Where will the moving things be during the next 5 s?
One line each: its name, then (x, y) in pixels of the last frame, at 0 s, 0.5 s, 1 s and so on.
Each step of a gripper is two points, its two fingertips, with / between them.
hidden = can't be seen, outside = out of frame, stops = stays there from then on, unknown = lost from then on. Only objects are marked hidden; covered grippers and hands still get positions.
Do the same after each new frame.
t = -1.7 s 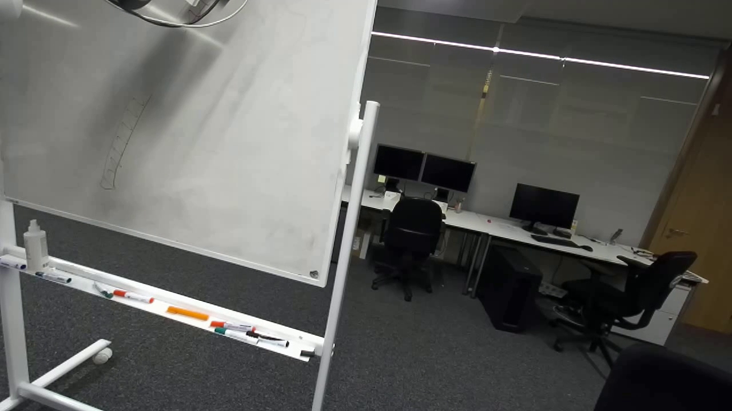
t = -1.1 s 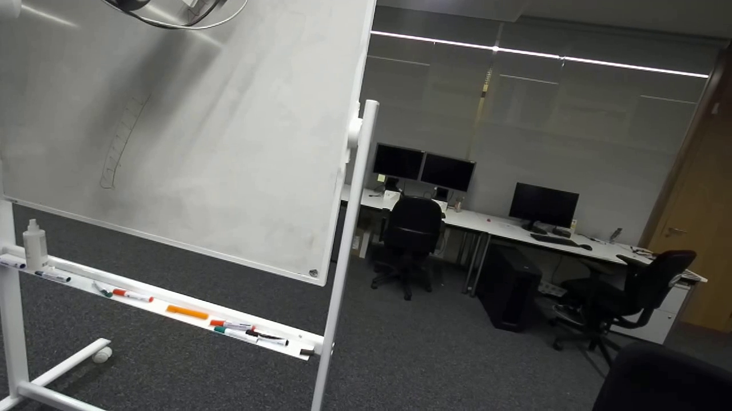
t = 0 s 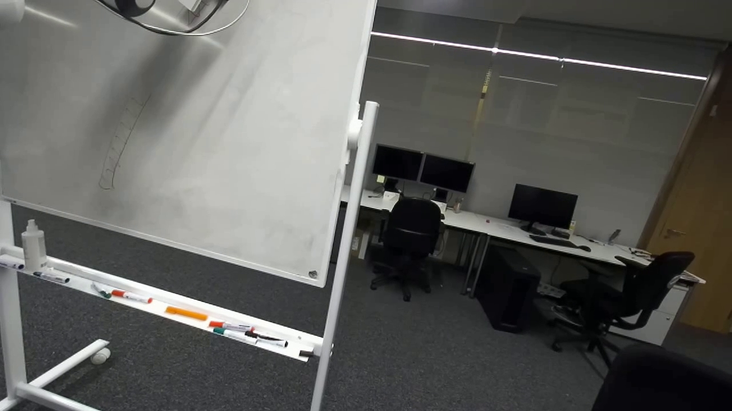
black whiteboard eraser: hidden hidden hidden hidden hidden hidden hidden (222, 0) (236, 4) stops

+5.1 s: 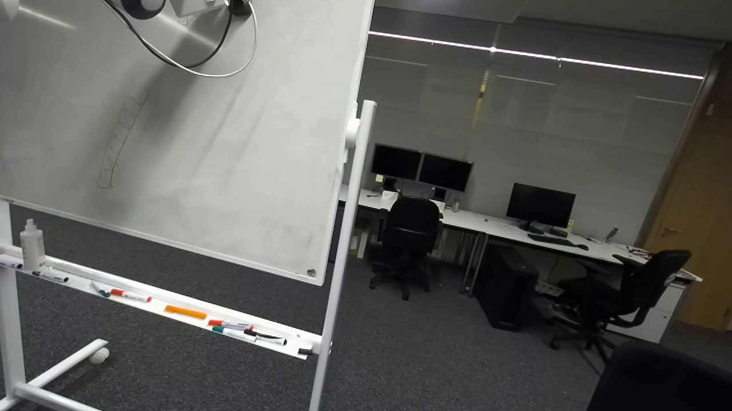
black whiteboard eraser: (239, 5) (216, 3) (185, 2) (161, 12) (177, 18) (203, 22) (217, 25) (197, 27) (163, 38) (155, 43) (150, 47)
robot gripper: (241, 1)/(231, 0) (218, 0)/(208, 0) (187, 0)/(177, 0) (163, 10)/(154, 6) (180, 16)/(170, 11) (205, 19)/(196, 15) (220, 23)/(210, 18) (199, 25)/(190, 20) (165, 36)/(156, 31) (158, 41)/(148, 36) (152, 45)/(143, 40)

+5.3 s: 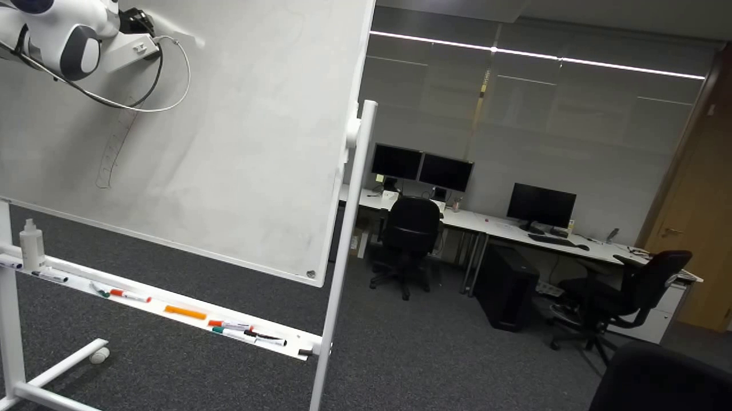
black whiteboard eraser: (150, 47) (138, 78) (133, 112) (150, 101) (148, 91) (136, 97) (125, 112) (120, 123) (136, 116) (137, 121) (128, 135)
robot gripper: (152, 45)/(143, 40) (141, 75)/(132, 71) (135, 110)/(126, 105) (150, 99)/(142, 95) (148, 90)/(140, 85) (136, 96)/(128, 92) (125, 111)/(117, 107) (120, 122)/(112, 117) (136, 116)/(128, 110) (137, 121)/(129, 115) (128, 134)/(120, 129)

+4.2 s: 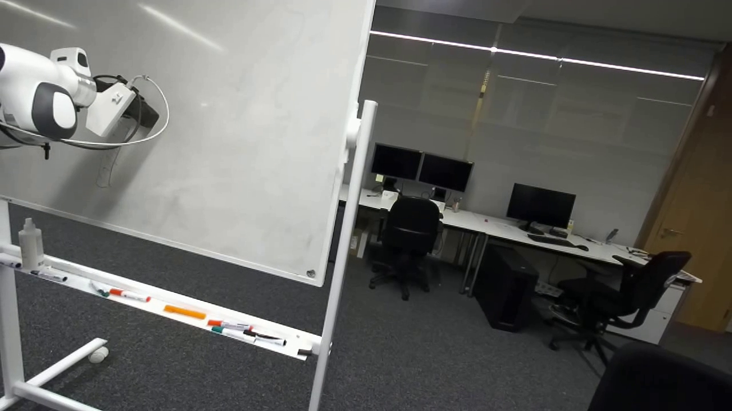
black whiteboard eraser: (143, 113) (134, 126) (124, 140) (121, 148) (131, 144) (129, 147) (117, 155) (103, 177) (93, 196) (89, 203) (95, 194)
robot gripper: (143, 113)/(135, 107) (134, 126)/(126, 121) (124, 139)/(116, 134) (121, 146)/(113, 142) (131, 143)/(123, 139) (129, 146)/(121, 142) (117, 154)/(109, 150) (103, 176)/(95, 171) (93, 195)/(85, 190) (89, 202)/(81, 198) (95, 193)/(87, 189)

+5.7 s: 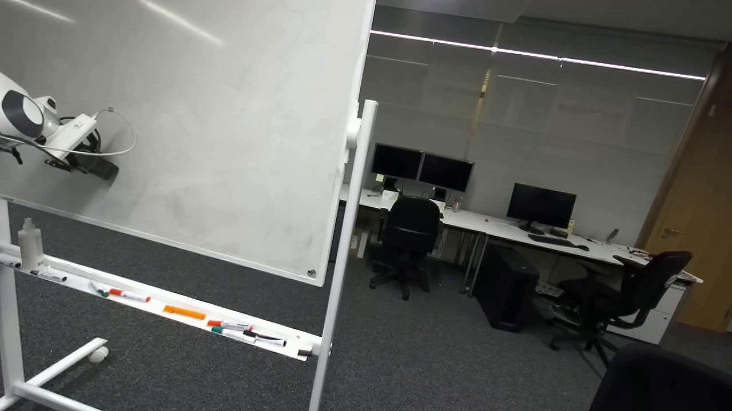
black whiteboard eraser: (102, 168) (106, 151) (105, 147) (104, 148) (99, 162) (101, 166) (103, 178) (105, 191) (105, 188) (104, 163) (102, 139)
robot gripper: (101, 168)/(93, 163) (104, 151)/(96, 147) (103, 148)/(95, 144) (101, 149)/(93, 145) (96, 164)/(88, 159) (99, 168)/(91, 164) (102, 179)/(93, 176) (104, 192)/(95, 189) (104, 189)/(95, 185) (103, 164)/(93, 161) (101, 141)/(92, 138)

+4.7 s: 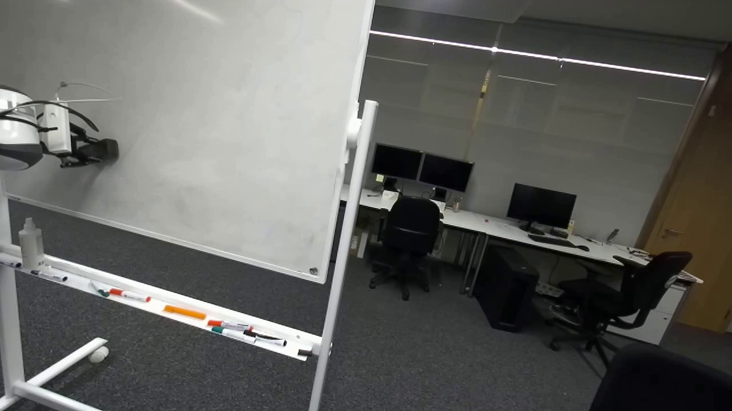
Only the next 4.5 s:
black whiteboard eraser: (103, 150) (102, 133) (98, 140) (100, 174) (103, 196) (105, 192) (102, 173) (73, 144) (41, 128) hidden
robot gripper: (102, 151)/(93, 148) (101, 136)/(92, 132) (97, 143)/(88, 139) (99, 176)/(89, 172) (102, 197)/(93, 193) (104, 193)/(95, 190) (100, 174)/(91, 170) (72, 145)/(63, 142) (39, 129)/(30, 126) outside

